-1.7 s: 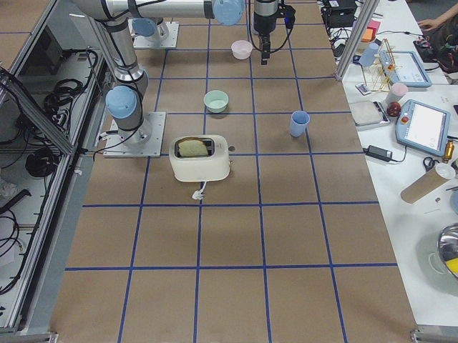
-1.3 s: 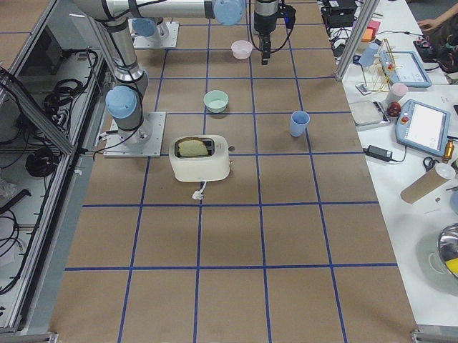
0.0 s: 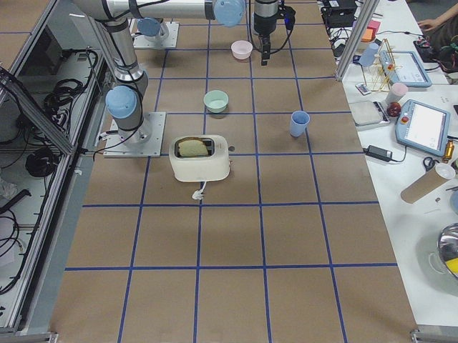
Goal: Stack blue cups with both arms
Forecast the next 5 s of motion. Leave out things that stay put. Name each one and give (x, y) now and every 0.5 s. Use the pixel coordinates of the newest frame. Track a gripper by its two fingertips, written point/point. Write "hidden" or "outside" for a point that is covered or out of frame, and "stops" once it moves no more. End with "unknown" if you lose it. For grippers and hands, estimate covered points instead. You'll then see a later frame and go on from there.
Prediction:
blue cup: hidden hidden hidden hidden hidden (254, 53) (244, 58) (231, 65) (225, 68) (225, 68) hidden
robot's left gripper: outside/(257, 9) (259, 10)/(260, 20) (258, 18)/(259, 24) (261, 19)/(261, 20) (268, 17)/(268, 18) (260, 44)/(260, 44) (232, 66)/(232, 67) (226, 66)/(226, 69) (236, 31)/(238, 41) outside/(248, 3) outside
robot's right gripper: (262, 50)/(264, 65) (262, 50)/(264, 65) (262, 50)/(264, 65) (262, 50)/(264, 65) (262, 50)/(264, 65) (262, 51)/(264, 66) (262, 51)/(264, 66) (262, 51)/(264, 66) (263, 53)/(265, 68) (280, 81)/(281, 97) (305, 104)/(306, 121)

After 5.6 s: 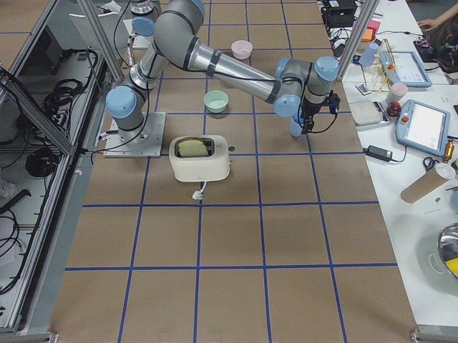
blue cup: (299, 124) (298, 116) (297, 109) (284, 90) (261, 68) (247, 60) (233, 52) (227, 51) (225, 53) (224, 60) (224, 60)
robot's right gripper: (303, 118)/(304, 133) (301, 125)/(301, 133) (302, 126)/(302, 127) (287, 90)/(288, 91) (251, 59)/(251, 60) (234, 49)/(234, 50) (229, 49)/(229, 49) (226, 51)/(226, 52) (226, 52)/(226, 53) (233, 43)/(233, 53) (256, 45)/(257, 58)

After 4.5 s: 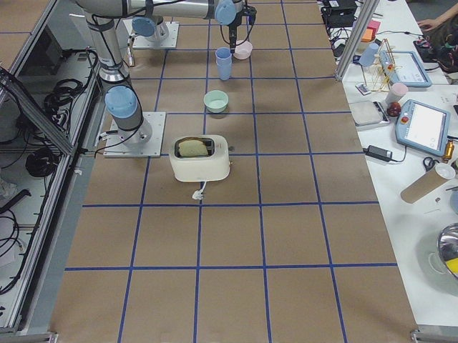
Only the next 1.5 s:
robot's right gripper: (233, 44)/(232, 53) (255, 45)/(256, 58) (267, 41)/(270, 56) (266, 44)/(270, 59)

